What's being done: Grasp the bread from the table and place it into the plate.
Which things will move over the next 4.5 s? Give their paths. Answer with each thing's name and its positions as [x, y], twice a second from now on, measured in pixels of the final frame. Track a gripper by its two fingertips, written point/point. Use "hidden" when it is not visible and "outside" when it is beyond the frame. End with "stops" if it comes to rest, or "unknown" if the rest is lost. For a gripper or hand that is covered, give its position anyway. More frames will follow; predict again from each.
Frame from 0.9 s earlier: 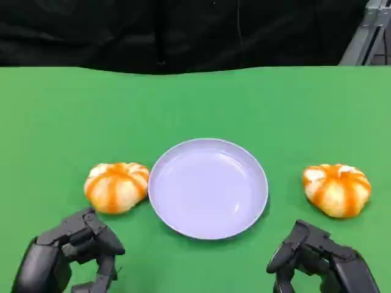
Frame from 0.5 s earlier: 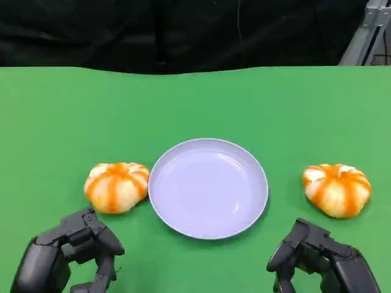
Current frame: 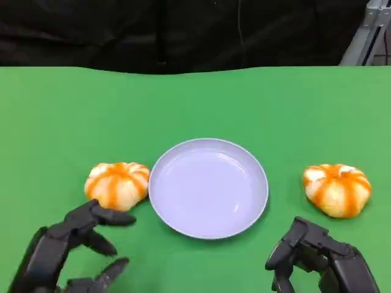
round bread with orange stripes: [117, 187] [117, 187] [115, 187] [120, 177] [111, 127] [148, 158] [185, 188] [208, 207] stops
left gripper: [126, 261]/[134, 220] [126, 231]/[133, 158] [117, 215]/[121, 166] [116, 203]/[125, 161] [111, 160]/[117, 114] [140, 175]/[155, 127] [169, 190]/[192, 141] [186, 189]/[211, 137] [176, 186]/[189, 139] [139, 231]/[149, 199]

